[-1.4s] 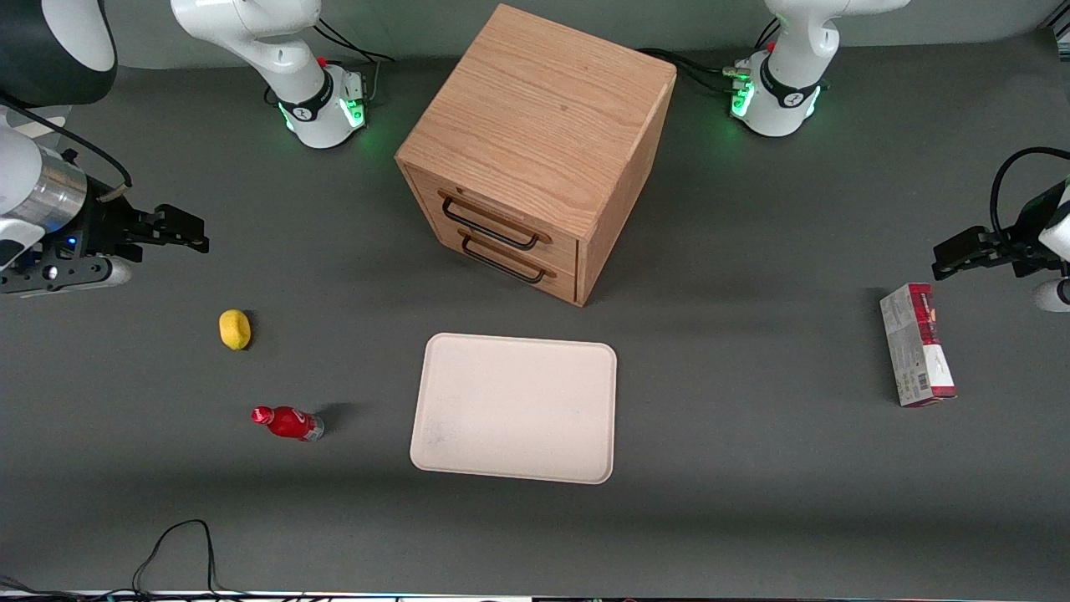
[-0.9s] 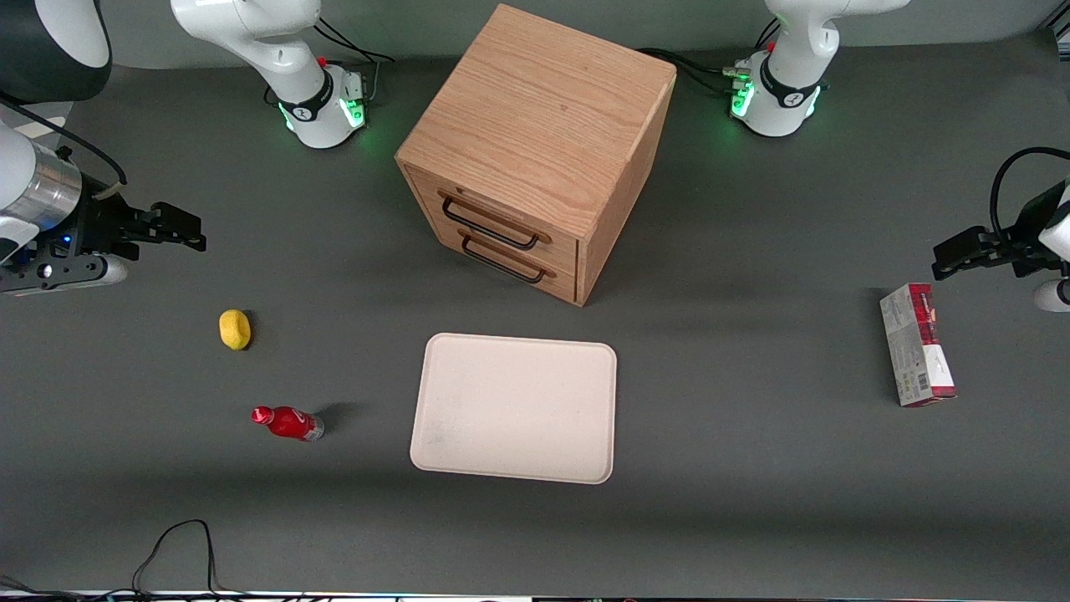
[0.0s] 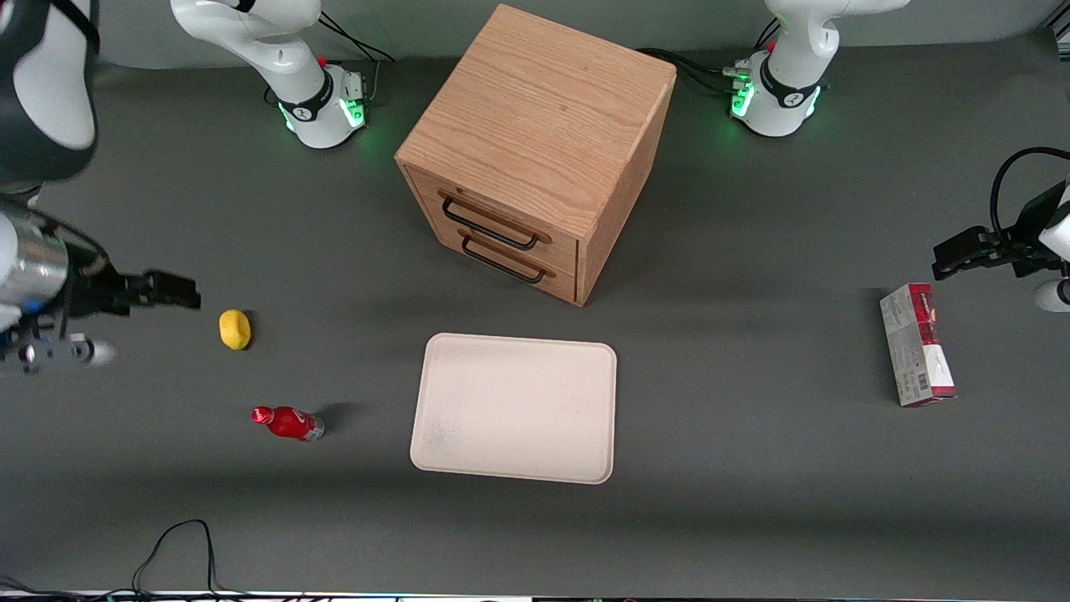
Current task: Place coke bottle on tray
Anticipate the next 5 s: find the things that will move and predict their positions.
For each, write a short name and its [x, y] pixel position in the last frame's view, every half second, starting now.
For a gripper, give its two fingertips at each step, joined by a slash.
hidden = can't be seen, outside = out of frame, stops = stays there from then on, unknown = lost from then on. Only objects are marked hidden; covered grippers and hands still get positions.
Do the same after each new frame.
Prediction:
red coke bottle: [289, 423] [289, 423] [289, 423] [289, 423] [289, 423] [289, 423] [288, 421] [277, 399] [211, 317] [203, 292] [292, 365]
gripper: [134, 311]/[198, 305] [157, 356]/[219, 354] [169, 378]/[228, 378] [230, 420]/[281, 420] [246, 419]/[295, 418] [246, 419]/[291, 419] [261, 416]/[277, 416] [245, 394]/[262, 394] [154, 296]/[175, 296] [153, 276]/[174, 277] [255, 353]/[272, 359]

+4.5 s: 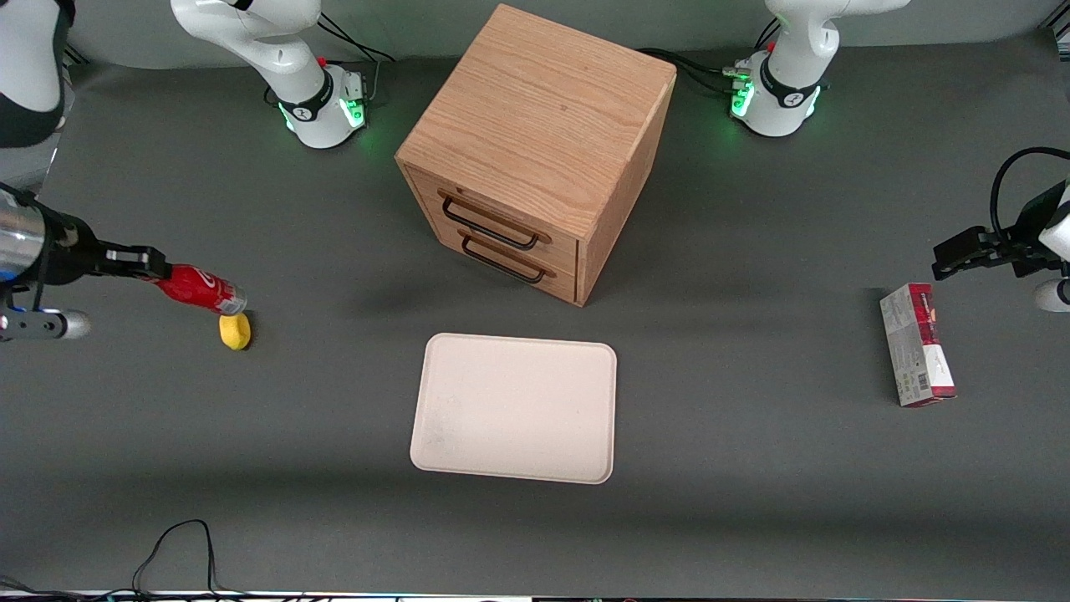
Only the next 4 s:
red coke bottle: [196, 286] [286, 361] [358, 406] [413, 416] [424, 421] stops
gripper: [149, 273]/[170, 274] [248, 349]/[266, 354] [331, 393]/[348, 398] [403, 399]/[421, 402] [408, 405]/[426, 407] [404, 407]/[427, 411] [388, 406]/[440, 413] [368, 401]/[421, 408] [223, 339]/[282, 335]

